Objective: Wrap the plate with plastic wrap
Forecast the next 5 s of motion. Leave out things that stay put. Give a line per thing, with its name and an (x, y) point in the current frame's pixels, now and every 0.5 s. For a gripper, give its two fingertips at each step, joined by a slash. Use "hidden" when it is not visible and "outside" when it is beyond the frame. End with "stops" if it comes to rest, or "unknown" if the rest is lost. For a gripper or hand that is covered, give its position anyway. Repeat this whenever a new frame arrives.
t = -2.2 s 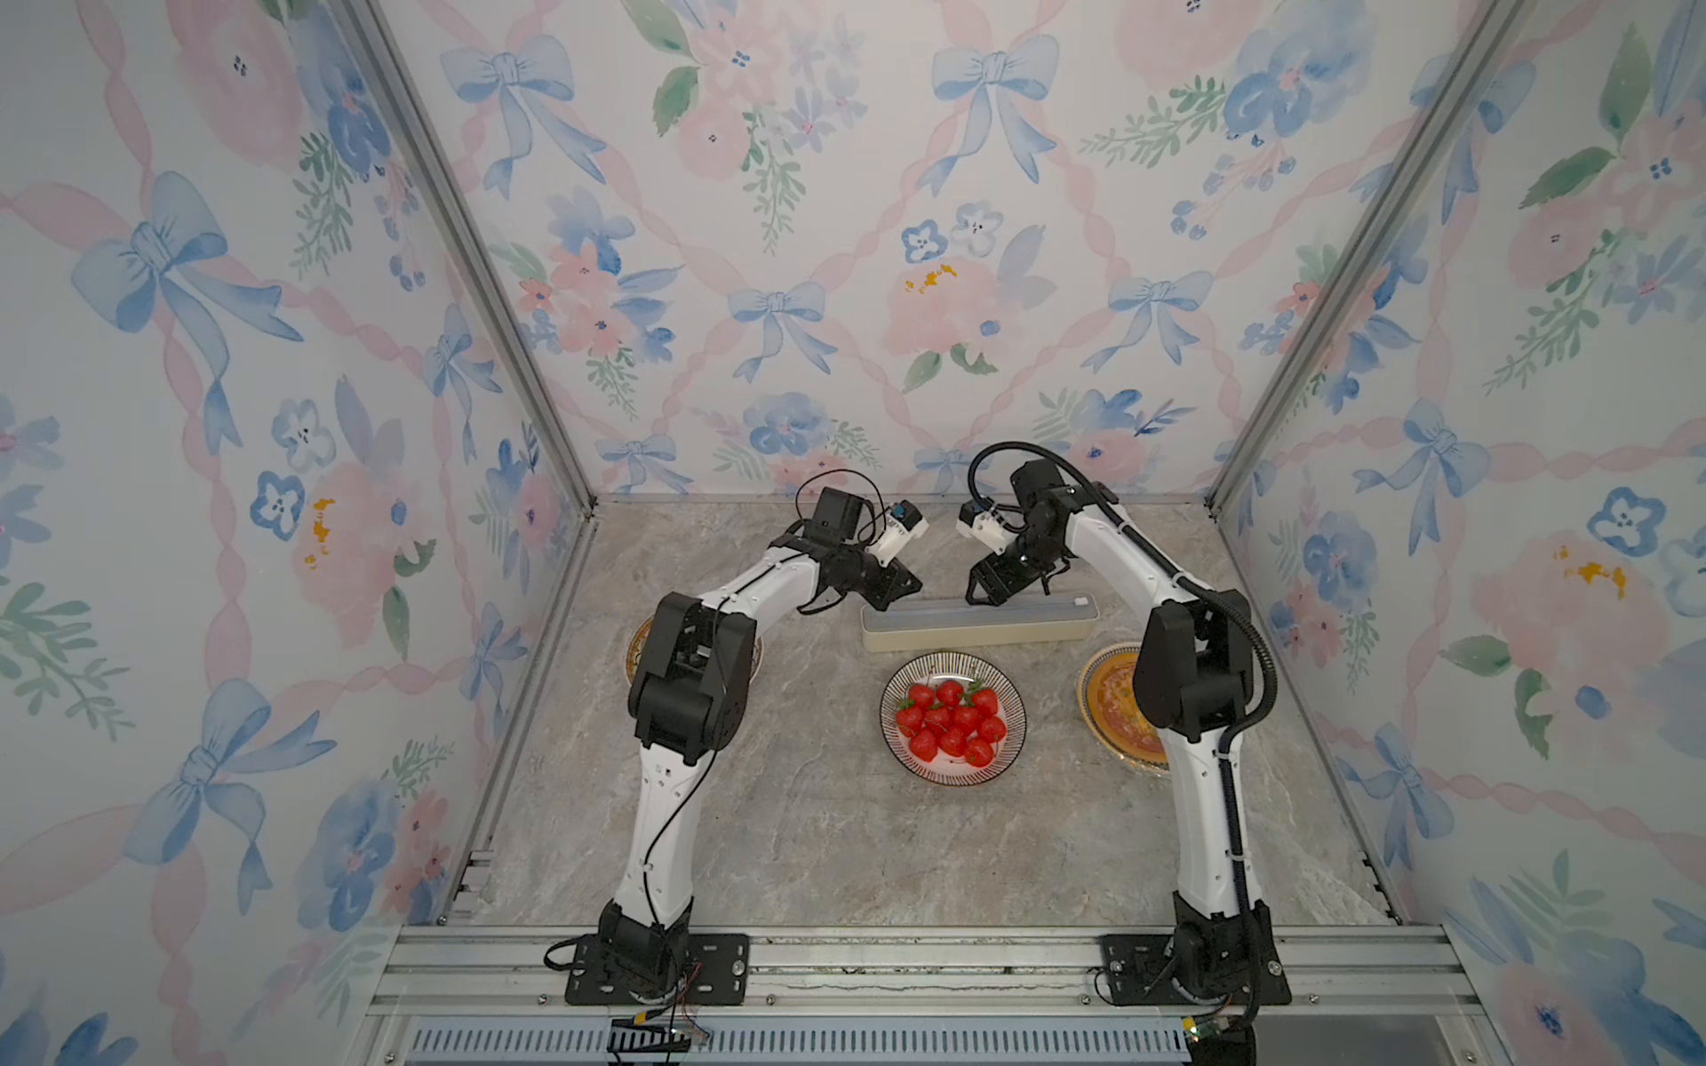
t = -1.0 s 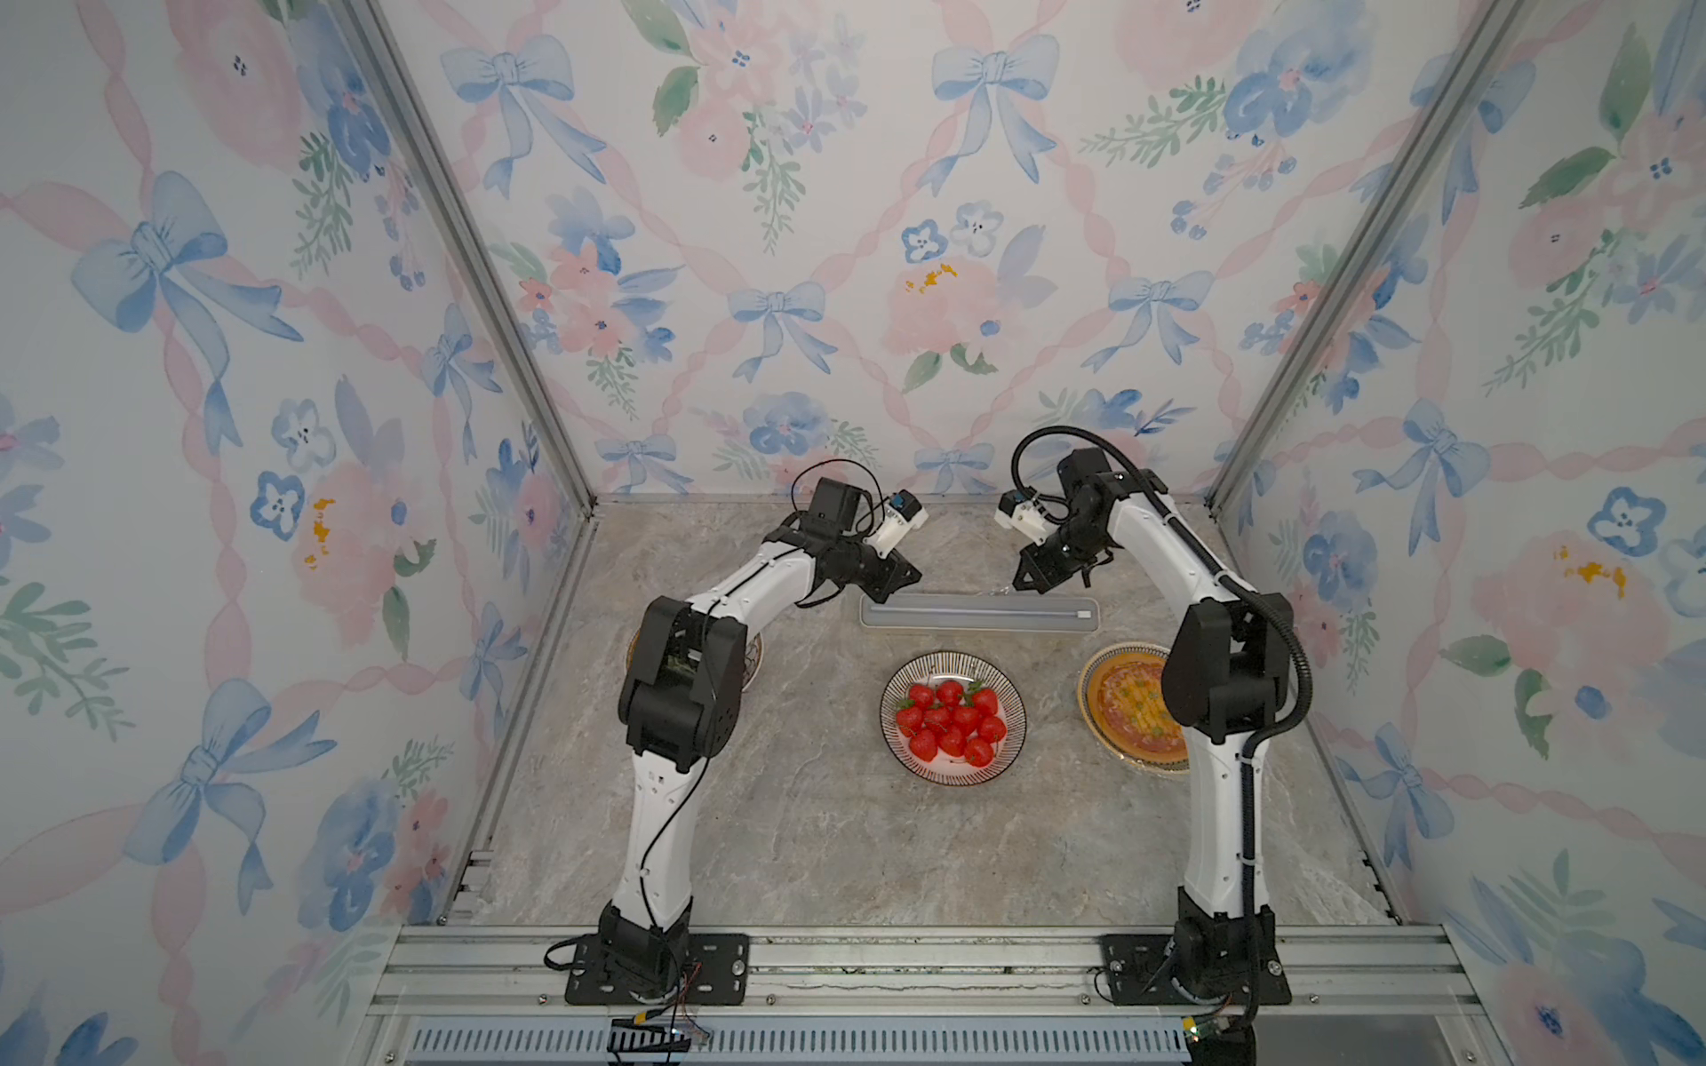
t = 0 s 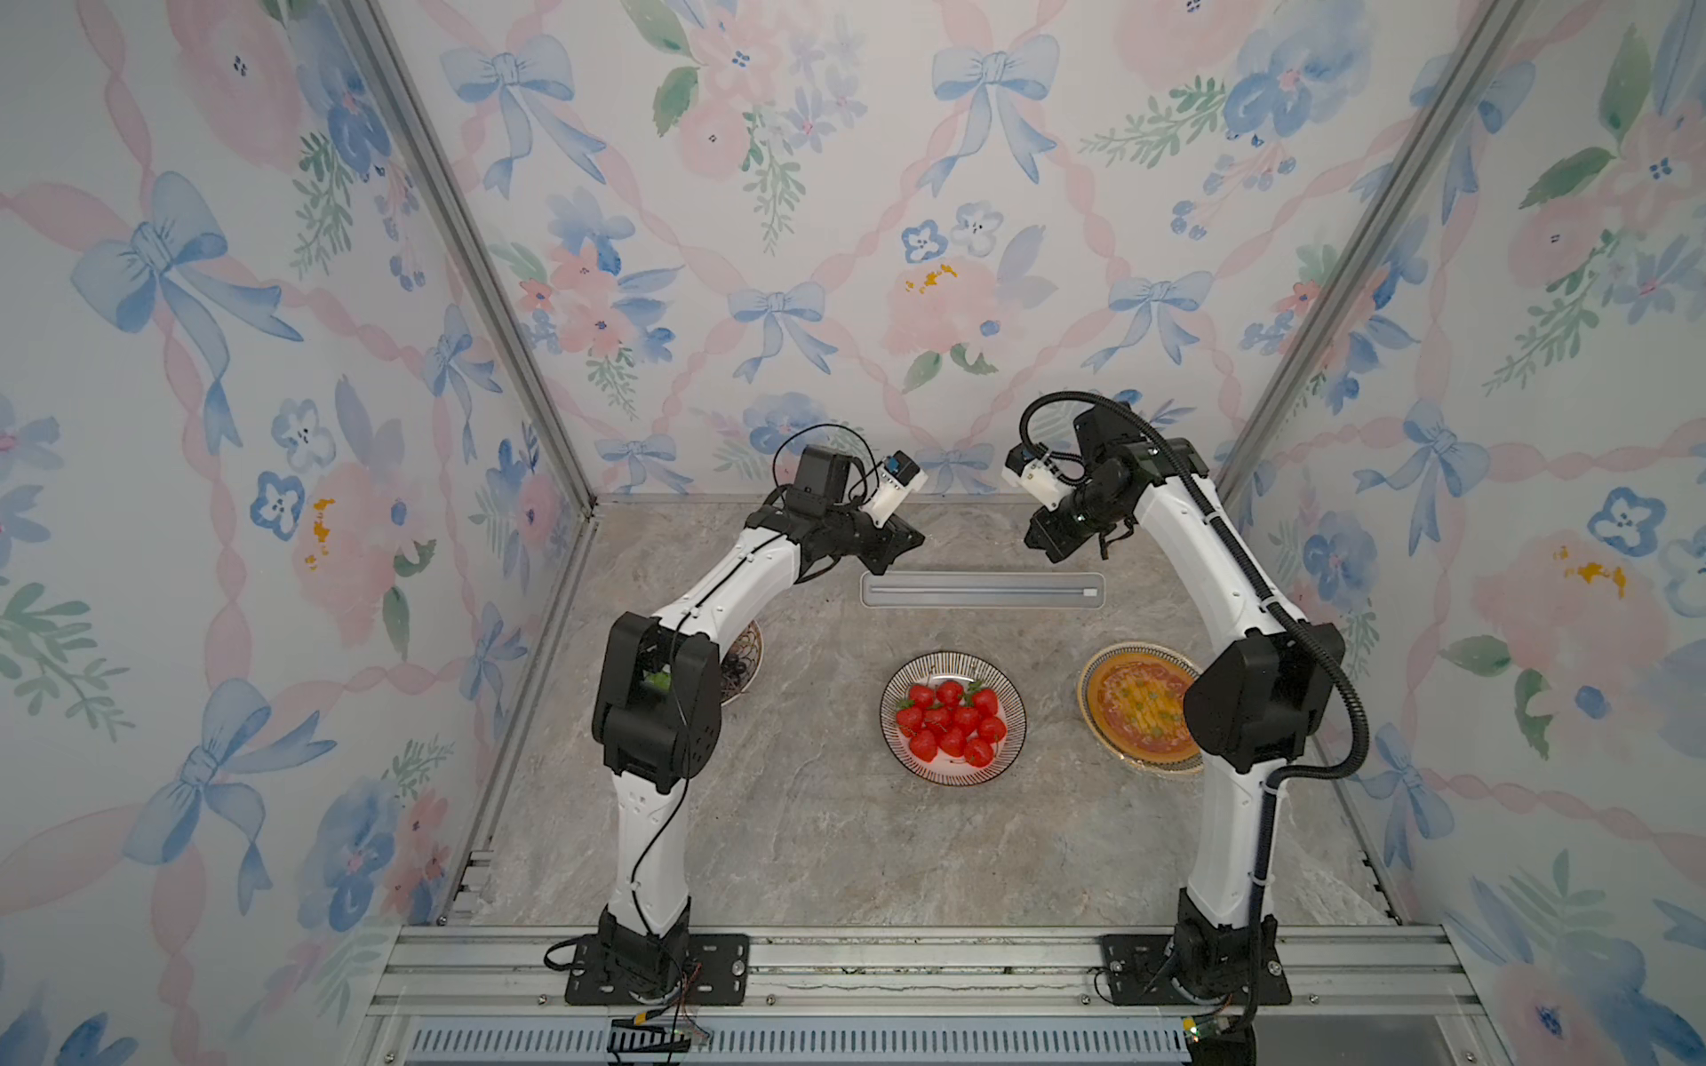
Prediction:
robot's left gripper: (922, 538)/(924, 540) (924, 521)/(926, 522) (925, 501)/(926, 502) (925, 491)/(927, 492) (925, 490)/(926, 492) (925, 488)/(927, 490) (924, 484)/(926, 485) (923, 470)/(925, 471) stops
robot's right gripper: (1027, 542)/(1028, 541) (1032, 524)/(1033, 523) (1030, 510)/(1031, 509) (1032, 495)/(1033, 494) (1031, 491)/(1032, 490) (1032, 491)/(1033, 490) (1035, 486)/(1036, 485) (1037, 477)/(1039, 476) (1046, 468)/(1048, 467) stops

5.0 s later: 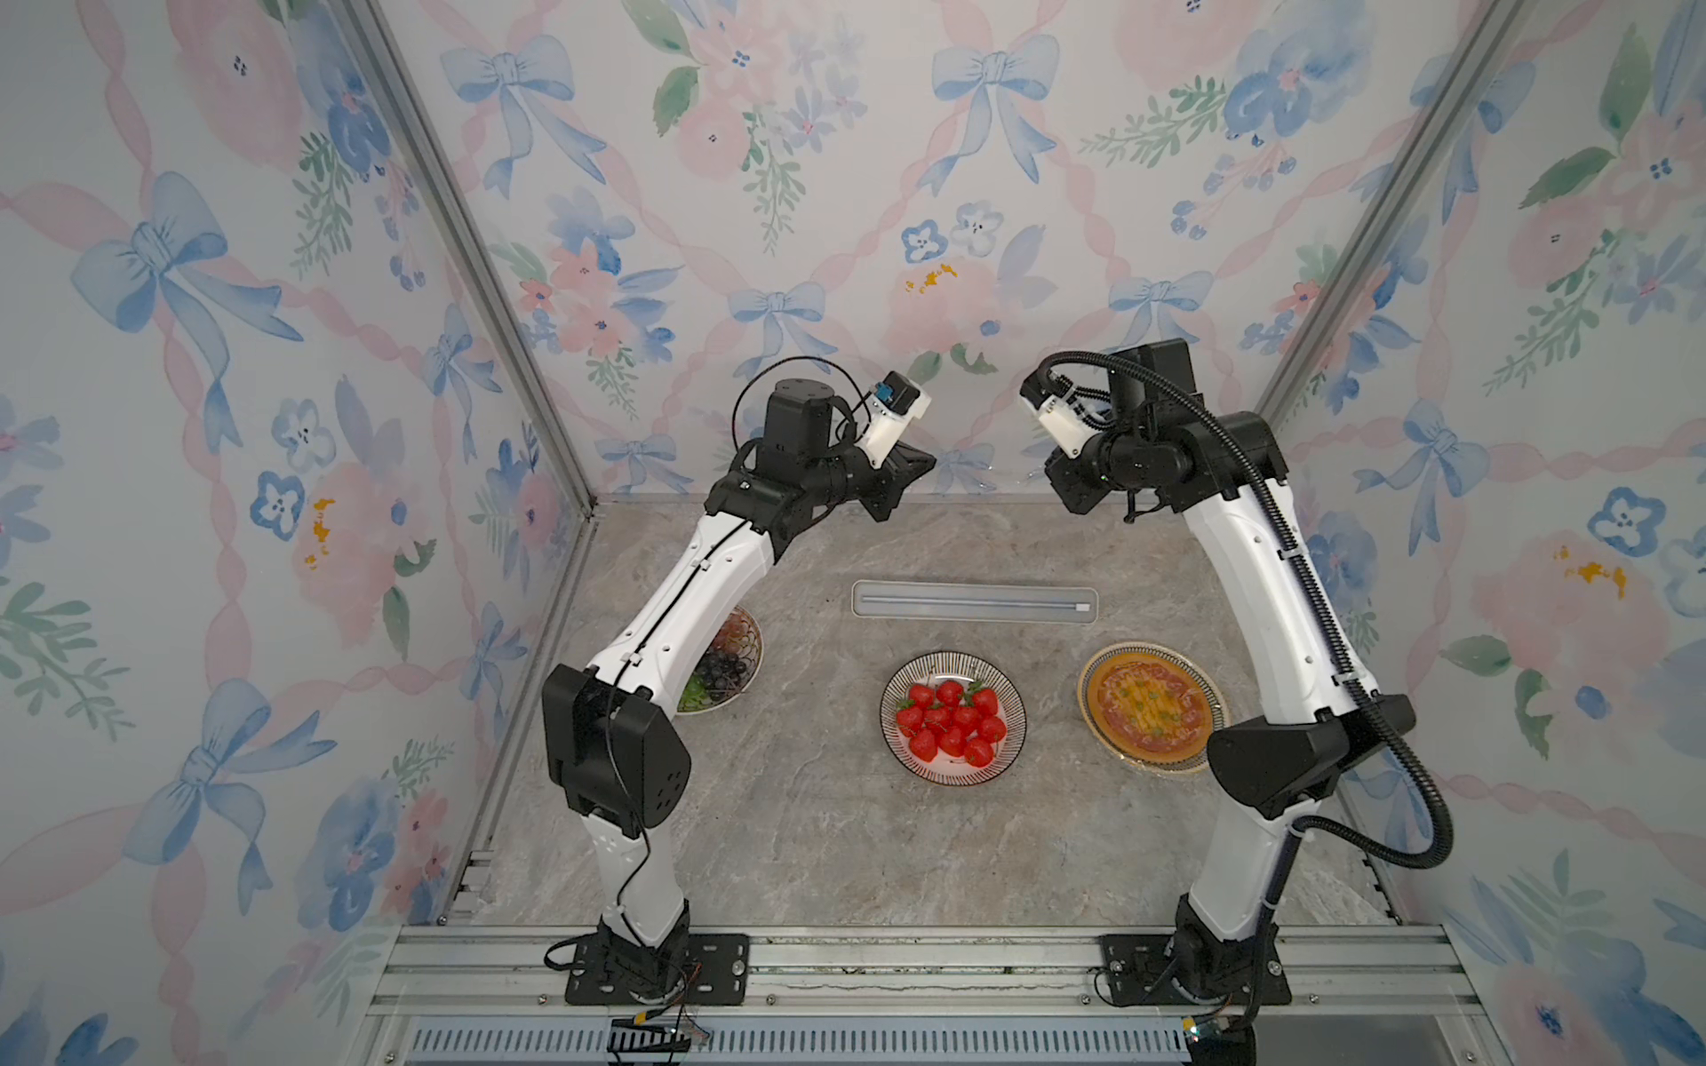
plastic wrap dispenser box: (976, 602) (969, 613) (975, 617) (977, 621) (975, 625) (972, 628) stops
clear plastic wrap sheet: (981, 538) (979, 543) (982, 544) (983, 544) (982, 545) (980, 546) (974, 545) (967, 561) (957, 619) (948, 686) (946, 716)
robot's left gripper: (933, 461)/(935, 462) (934, 457)/(935, 459) (934, 453)/(935, 455) (934, 453)/(936, 455) (934, 450)/(936, 452) (927, 441)/(929, 443) (924, 437)/(926, 439) (912, 489)/(913, 491) (899, 621)/(901, 623) (889, 737)/(890, 739) (881, 795)/(883, 797)
robot's right gripper: (1049, 464)/(1050, 463) (1050, 462)/(1051, 461) (1054, 458)/(1056, 456) (1056, 457)/(1058, 455) (1053, 454)/(1054, 453) (1054, 443)/(1056, 441) (1047, 439)/(1048, 437) (1022, 493)/(1023, 492) (1024, 638)/(1025, 636) (1008, 752)/(1010, 751) (1006, 808)/(1008, 807)

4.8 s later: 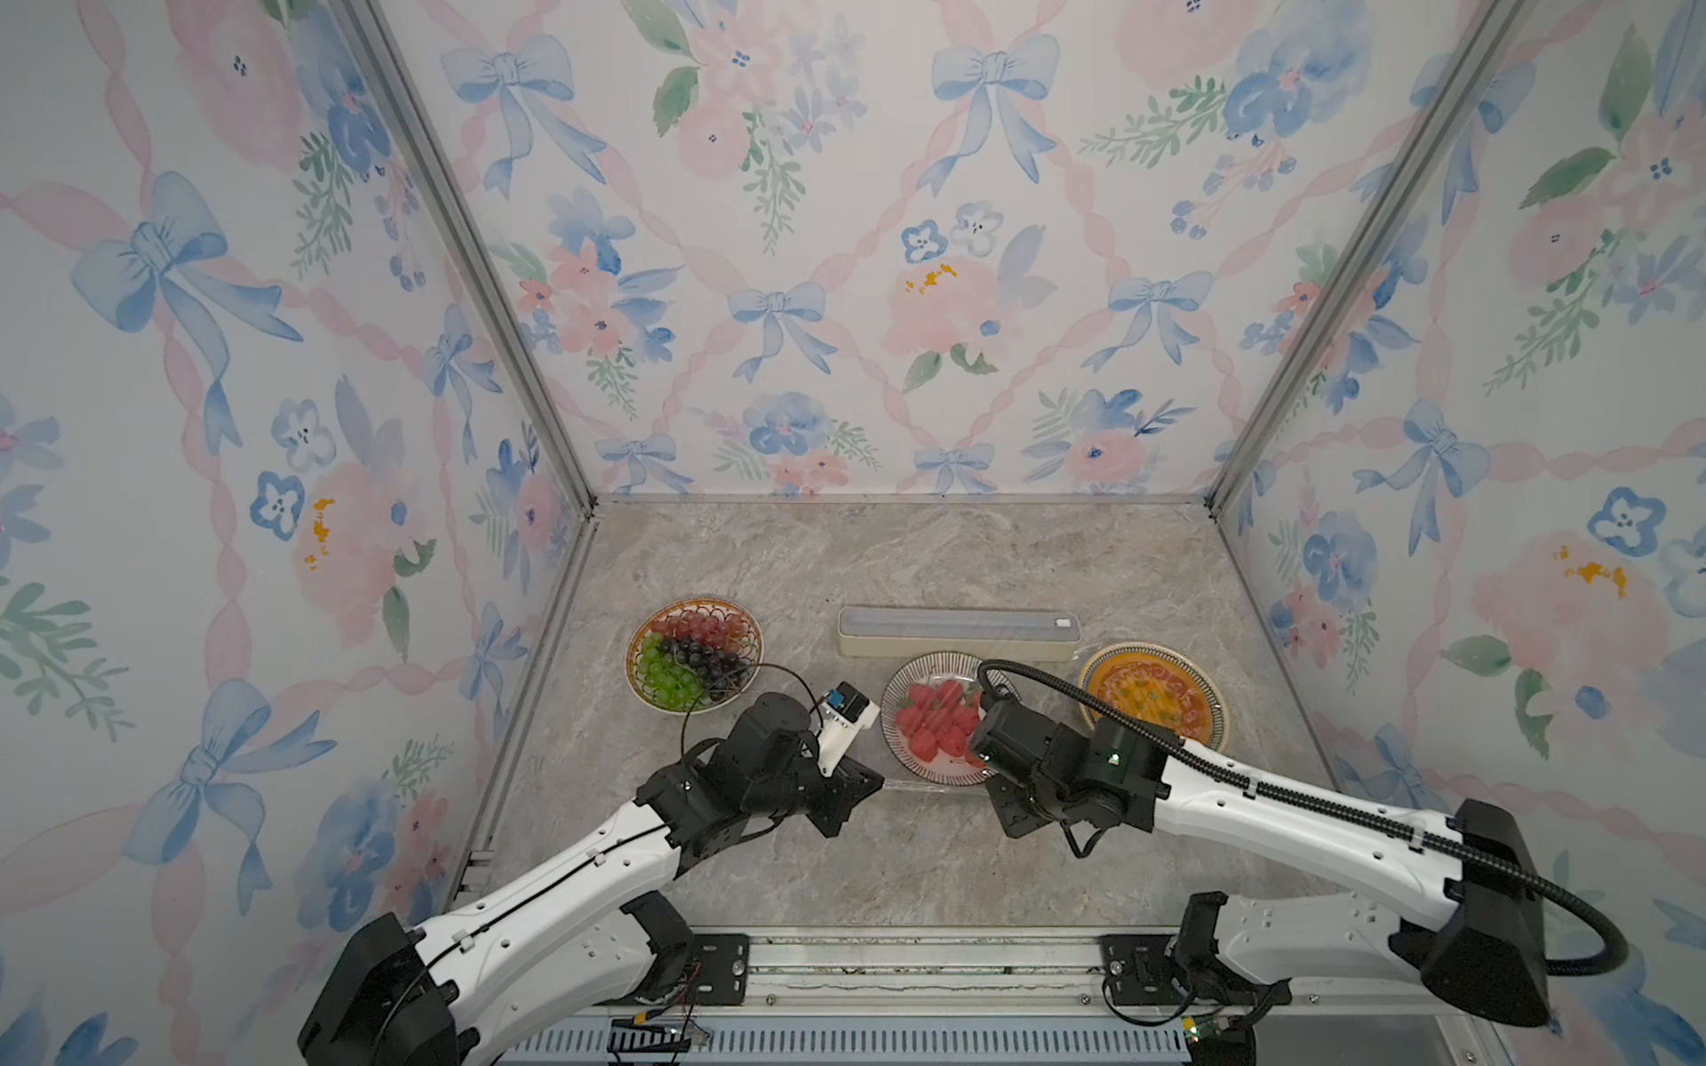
robot's left gripper: (880, 781)/(882, 783) (884, 806)/(886, 808) (889, 803)/(891, 804) (891, 784)/(893, 785) (868, 762)/(886, 769) (855, 751)/(885, 750) (887, 781)/(920, 773) (909, 764)/(940, 755) stops
robot's right gripper: (1009, 793)/(1011, 792) (1009, 821)/(1011, 820) (1009, 806)/(1010, 806) (1007, 801)/(1014, 800) (1025, 797)/(1069, 796) (987, 759)/(1032, 789) (964, 731)/(999, 772) (961, 720)/(990, 761) (987, 721)/(1018, 763) (1003, 733)/(1038, 775) (975, 736)/(1011, 777)

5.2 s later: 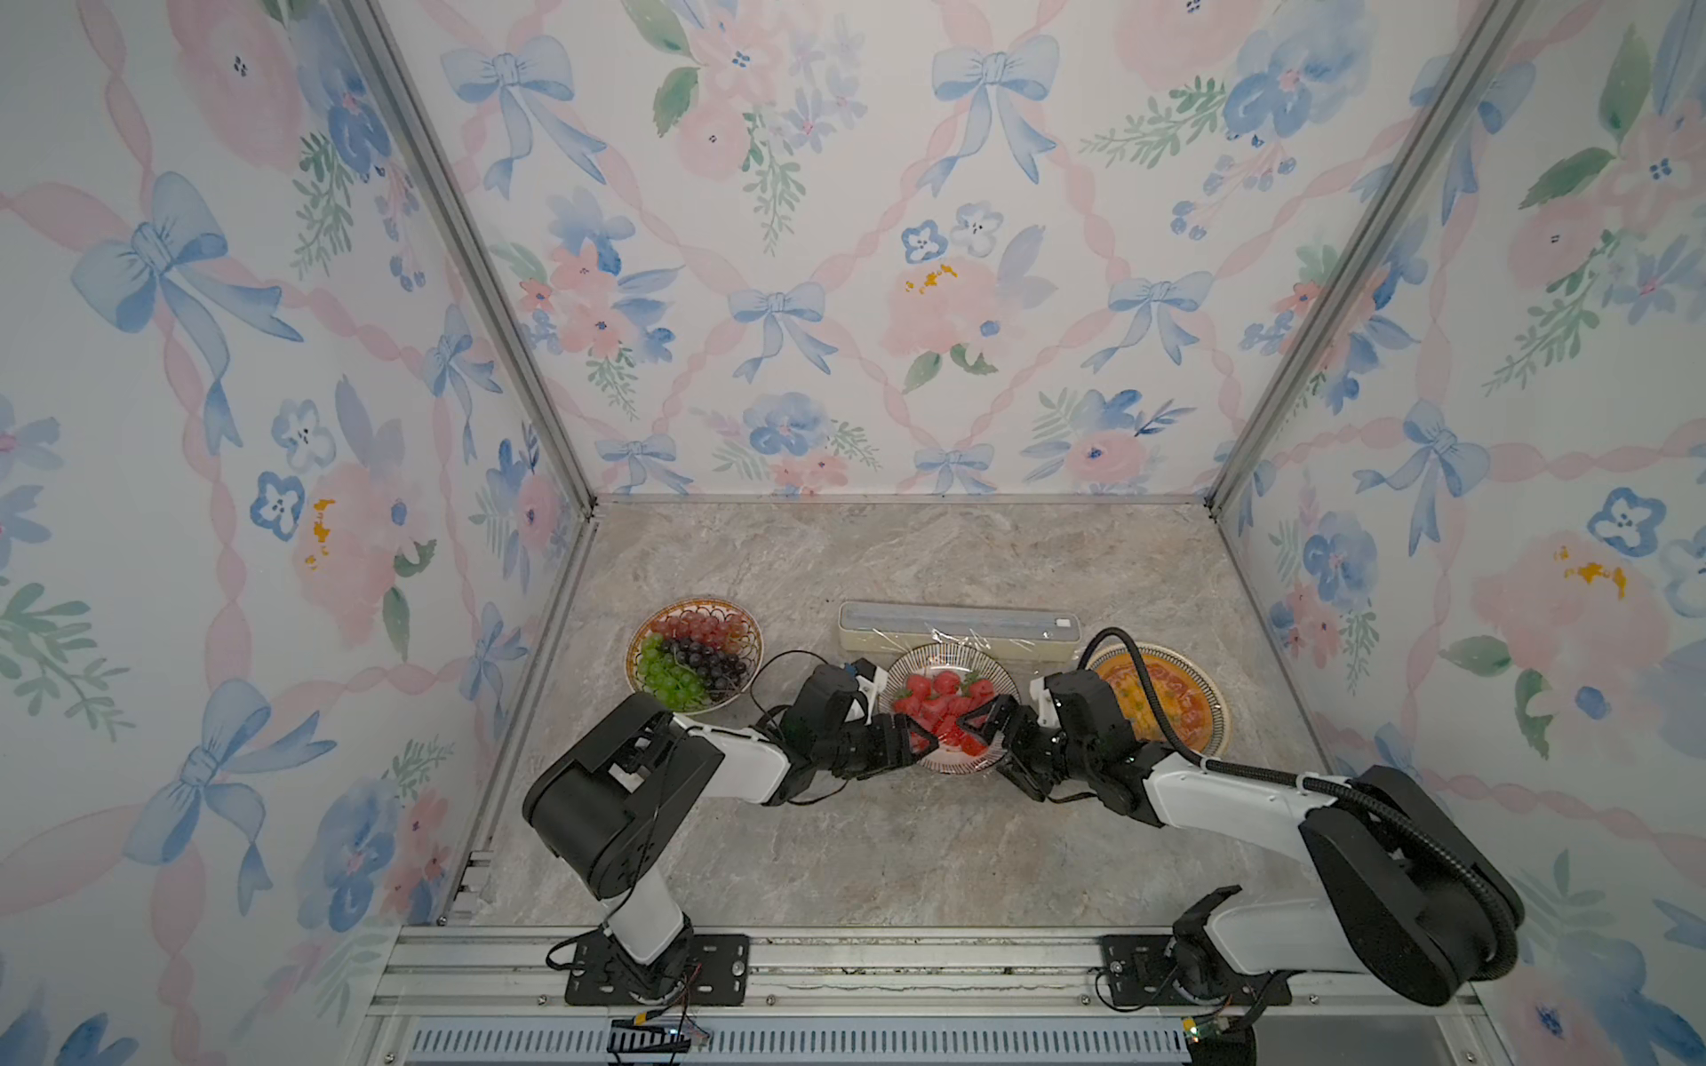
robot's left gripper: (905, 754)/(937, 744) (902, 754)/(934, 744) (899, 751)/(931, 741) (900, 751)/(932, 742) (898, 765)/(931, 757) (868, 759)/(905, 746) (850, 729)/(888, 716) (883, 701)/(921, 694) (884, 743)/(923, 737) (858, 734)/(896, 724) (871, 788)/(909, 776)
robot's right gripper: (959, 723)/(993, 764) (983, 697)/(1012, 742) (1009, 700)/(1046, 742) (962, 686)/(1006, 719) (975, 717)/(1011, 756) (1022, 709)/(1060, 750) (1021, 701)/(1067, 735) (967, 698)/(1014, 725) (978, 718)/(1024, 748) (1012, 730)/(1061, 766) (968, 744)/(1017, 789)

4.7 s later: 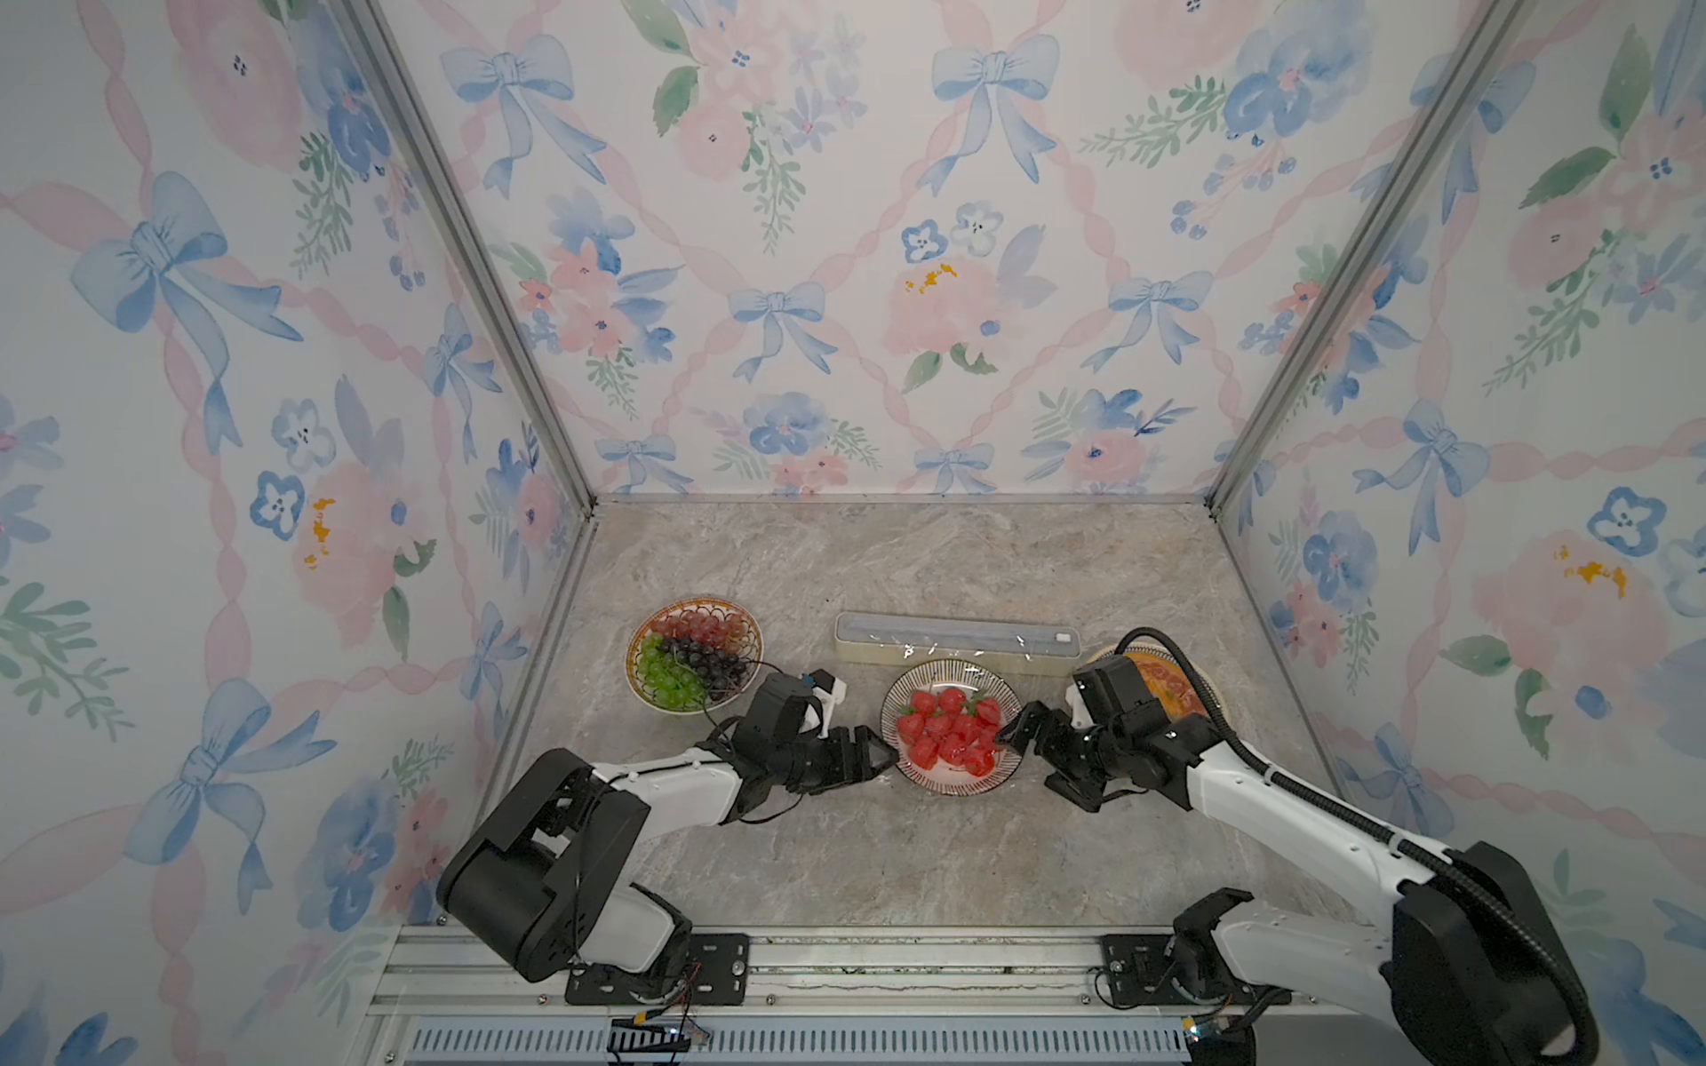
robot's left gripper: (860, 769)/(897, 758) (873, 786)/(911, 774) (873, 785)/(911, 773) (873, 784)/(911, 772) (872, 785)/(910, 772) (892, 792)/(931, 781) (913, 772)/(950, 760) (875, 761)/(915, 752) (922, 630)/(961, 638) (1002, 598)/(1043, 619) (1046, 602)/(1085, 630)
robot's right gripper: (997, 740)/(1045, 782) (963, 728)/(1010, 773) (975, 712)/(1016, 760) (987, 717)/(1033, 762) (974, 700)/(1017, 741) (1008, 714)/(1057, 755) (1022, 711)/(1070, 753) (1078, 674)/(1128, 707) (1095, 637)/(1127, 664) (1077, 625)/(1100, 643) (1073, 632)/(1091, 645)

